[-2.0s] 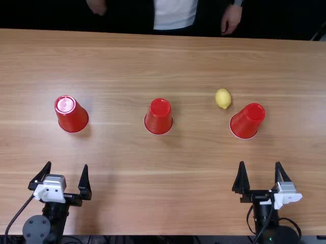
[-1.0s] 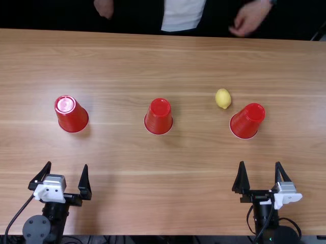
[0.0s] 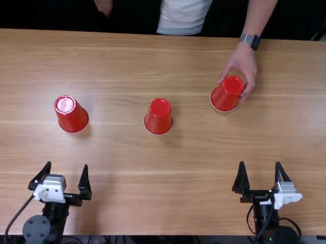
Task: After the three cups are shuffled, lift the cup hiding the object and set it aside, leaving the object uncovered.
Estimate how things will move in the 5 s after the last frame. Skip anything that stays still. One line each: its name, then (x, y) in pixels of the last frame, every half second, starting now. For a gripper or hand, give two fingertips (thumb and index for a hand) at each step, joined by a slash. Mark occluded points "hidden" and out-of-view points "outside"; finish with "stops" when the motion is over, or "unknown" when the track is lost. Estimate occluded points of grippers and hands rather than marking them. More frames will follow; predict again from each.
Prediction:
red plastic cup: (227, 94) (238, 118) (238, 118) (197, 115) (157, 115) (155, 116) (165, 111) (194, 98) (220, 99) (234, 118) (232, 121)
red plastic cup: (158, 116) (158, 116) (158, 116) (194, 128) (230, 123) (227, 118) (214, 120) (185, 132) (162, 130) (152, 114) (152, 119)
hand on the left: (111, 10)/(107, 16) (114, 13)/(112, 19) (135, 81)/(150, 97) (176, 108)/(191, 123) (196, 94)/(210, 107) (153, 62)/(158, 73) (139, 49)/(141, 56) (169, 62)/(177, 67) (197, 79)/(210, 86) (211, 87)/(224, 99) (181, 35)/(177, 47)
hand on the right: (219, 83)/(241, 100) (231, 105)/(253, 119) (229, 92)/(240, 109) (199, 85)/(198, 103) (173, 75)/(167, 93) (199, 62)/(196, 75) (205, 64)/(205, 77) (182, 89)/(182, 109) (162, 96)/(163, 119) (154, 70)/(157, 92) (184, 33)/(178, 45)

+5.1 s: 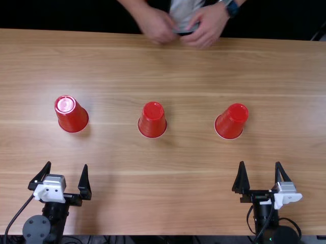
hand on the left: (177, 28)/(171, 40) (143, 21)/(138, 29) (108, 14)/(106, 18) (112, 16)/(110, 22) (111, 13)/(108, 18) (110, 14)/(107, 19) (110, 15)/(107, 20) (112, 15)/(109, 21) stops
hand on the right: (188, 28)/(181, 39) (205, 30)/(201, 38) (222, 33)/(221, 37) (223, 33)/(225, 36) (220, 31)/(223, 32) (219, 28)/(219, 30) (218, 29)/(223, 29) (222, 28)/(223, 31) stops
robot's left gripper: (53, 163)/(87, 166) (53, 162)/(87, 166) (36, 161)/(76, 165) (11, 158)/(57, 157) (19, 157)/(62, 157) (24, 150)/(65, 150) (29, 148)/(69, 149) (29, 148)/(69, 149) (29, 147)/(69, 148) (31, 145)/(70, 147) (31, 145)/(71, 146)
robot's right gripper: (242, 161)/(277, 161) (242, 161)/(278, 161) (263, 158)/(308, 159) (264, 144)/(308, 142) (252, 146)/(290, 146) (249, 138)/(286, 139) (235, 120)/(270, 117) (225, 110)/(257, 106) (219, 112)/(249, 109) (222, 114)/(242, 111) (225, 112)/(242, 111)

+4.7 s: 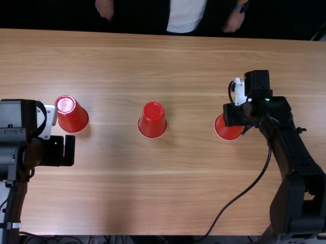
red plastic cup: (231, 123) (238, 111) (267, 117) (282, 136) (281, 147) hidden hidden hidden (277, 147) stops
hand on the left: (113, 16)/(111, 21) (114, 16)/(111, 21) (114, 16)/(112, 22) (114, 16)/(112, 22) (113, 17)/(111, 22) (108, 17)/(106, 22) (101, 17)/(99, 22) (94, 17)/(92, 22) (83, 18)/(81, 23) (85, 18)/(83, 23) (103, 15)/(101, 20)
hand on the right: (225, 28)/(224, 32) (225, 28)/(224, 32) (222, 31)/(225, 32) (224, 30)/(227, 32) (223, 32)/(228, 33) (217, 32)/(223, 32) (210, 29)/(216, 29) (203, 26)/(209, 26) (191, 25)/(197, 25) (193, 23)/(199, 22) (211, 25)/(217, 25)
robot's left gripper: (31, 145)/(71, 146) (31, 145)/(71, 146) (31, 145)/(71, 147) (31, 145)/(71, 147) (31, 145)/(71, 147) (31, 145)/(71, 147) (30, 146)/(70, 147) (27, 156)/(68, 157) (26, 173)/(67, 174) (31, 197)/(70, 195) (39, 199)/(75, 197)
robot's right gripper: (224, 114)/(240, 112) (232, 103)/(249, 101) (269, 102)/(289, 103) (278, 132)/(296, 136) (274, 136)/(292, 141) (269, 135)/(295, 141) (264, 107)/(297, 109) (233, 132)/(266, 129) (240, 154)/(276, 151) (243, 182)/(280, 181) (245, 192)/(281, 194)

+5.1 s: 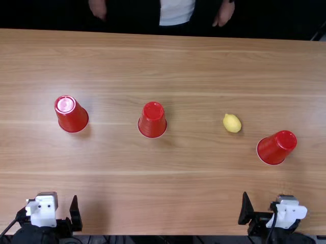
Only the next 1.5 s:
robot's left gripper: (39, 196)/(75, 194) (41, 168)/(76, 167) (41, 163)/(76, 163) (40, 163)/(76, 162)
robot's right gripper: (245, 191)/(280, 192) (256, 164)/(296, 166) (247, 161)/(284, 162) (245, 161)/(281, 162)

